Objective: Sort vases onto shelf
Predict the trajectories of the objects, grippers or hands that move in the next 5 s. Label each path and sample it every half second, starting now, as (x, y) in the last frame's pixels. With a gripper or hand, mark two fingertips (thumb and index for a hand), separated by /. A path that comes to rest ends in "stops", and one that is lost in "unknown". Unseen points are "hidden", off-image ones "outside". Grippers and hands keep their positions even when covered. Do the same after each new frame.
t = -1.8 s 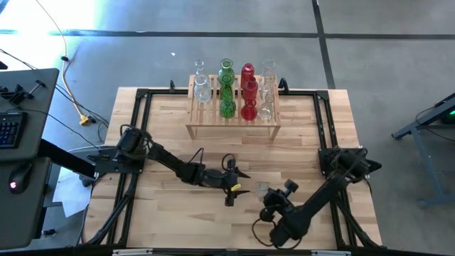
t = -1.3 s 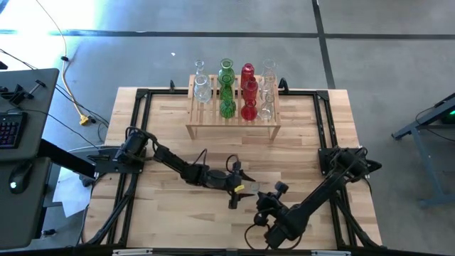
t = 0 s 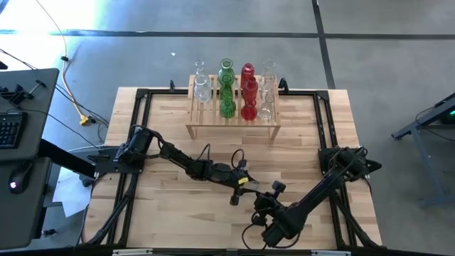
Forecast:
small clear glass vase: (252, 188) (252, 181) (218, 147) (205, 113) (201, 107) stops
robot's left gripper: (259, 183)/(258, 191) (258, 178)/(258, 184) (226, 141)/(228, 146) (208, 105)/(211, 109) (204, 98)/(208, 102) (202, 96)/(208, 102) (202, 94)/(210, 102) (190, 92)/(198, 101) (193, 130)/(194, 134) (194, 148)/(194, 148) (189, 153)/(189, 153)
robot's right gripper: (255, 192)/(256, 192) (255, 192)/(255, 192) (256, 194)/(256, 194) (256, 194)/(257, 194) (257, 194)/(257, 194) (257, 194)/(257, 194) (257, 194)/(257, 194) (257, 194)/(257, 194) (249, 194)/(249, 194) (233, 190)/(233, 190) (248, 176)/(248, 176)

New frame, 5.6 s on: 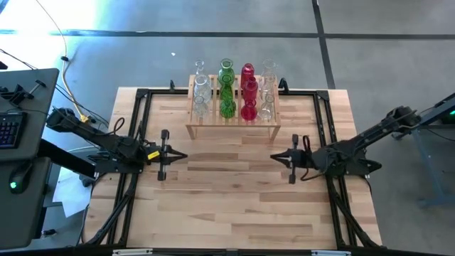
robot's left gripper: (188, 156)/(188, 156) (184, 160)/(184, 160) (180, 158)/(180, 158) (176, 155)/(176, 155) (179, 150)/(179, 150) (179, 141)/(179, 141) (182, 140)/(182, 140) stops
robot's right gripper: (270, 157)/(270, 157) (279, 152)/(279, 152) (288, 143)/(288, 143) (288, 141)/(288, 141) (288, 133)/(288, 133) (289, 128)/(289, 128) (289, 124)/(289, 124) stops

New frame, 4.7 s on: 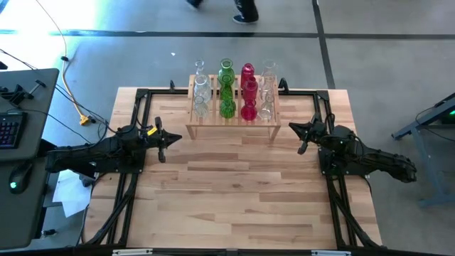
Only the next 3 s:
human hand: outside outside (21, 220)/(5, 201) (26, 191)/(14, 171) (29, 186)/(23, 169) stops

